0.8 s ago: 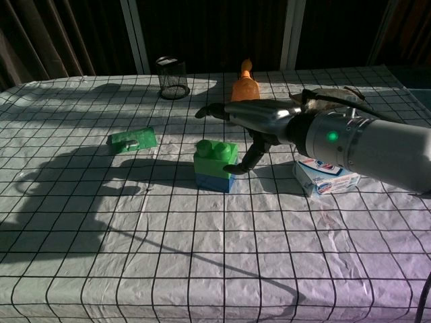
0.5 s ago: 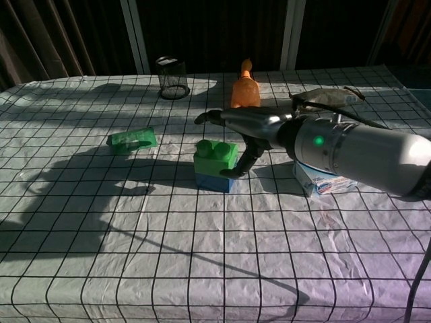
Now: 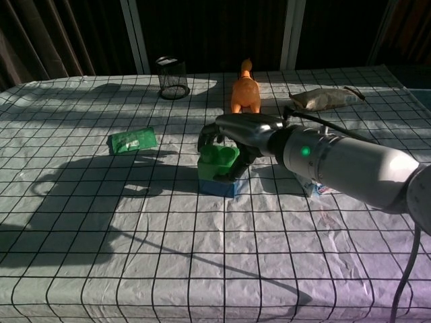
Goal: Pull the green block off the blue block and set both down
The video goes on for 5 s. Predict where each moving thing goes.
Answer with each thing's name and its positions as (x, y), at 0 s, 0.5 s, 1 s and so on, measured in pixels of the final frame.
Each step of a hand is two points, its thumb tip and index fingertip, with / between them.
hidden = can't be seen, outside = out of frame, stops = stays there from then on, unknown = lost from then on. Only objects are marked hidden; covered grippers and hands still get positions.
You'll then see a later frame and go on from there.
green toy block: (218, 164) (217, 154) (215, 113) (208, 58) (171, 49) (142, 43) (126, 43) (115, 45) (105, 48) (97, 45) (103, 38)
blue toy block: (219, 181) (215, 172) (208, 133) (195, 86) (156, 79) (127, 73) (113, 73) (103, 75) (94, 77) (81, 76) (68, 66)
left robot hand: outside outside outside outside outside (63, 93)/(96, 75) (70, 85)/(92, 75) (73, 84)/(91, 75) (70, 84)/(86, 75) (67, 79)/(77, 74) (55, 69)/(64, 68)
right robot hand: (214, 178)/(199, 149) (211, 168)/(198, 141) (209, 125)/(196, 96) (199, 71)/(201, 30) (160, 62)/(161, 19) (129, 56)/(132, 11) (113, 55)/(121, 13) (100, 57)/(113, 14) (90, 59)/(104, 18) (80, 56)/(99, 17) (83, 47)/(103, 10)

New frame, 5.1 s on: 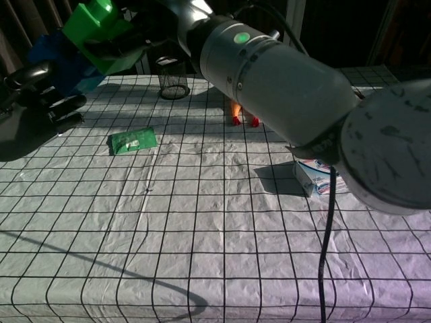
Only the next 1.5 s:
green toy block: (104, 37) (172, 0) (250, 90) (249, 149)
blue toy block: (65, 63) (28, 57) (24, 135) (59, 173)
left robot hand: (53, 67)/(61, 67) (8, 61)/(13, 59) (17, 145)/(11, 113) (53, 185)/(51, 149)
right robot hand: (84, 45)/(104, 8) (150, 2)/(168, 0) (242, 102)/(234, 75) (242, 160)/(233, 137)

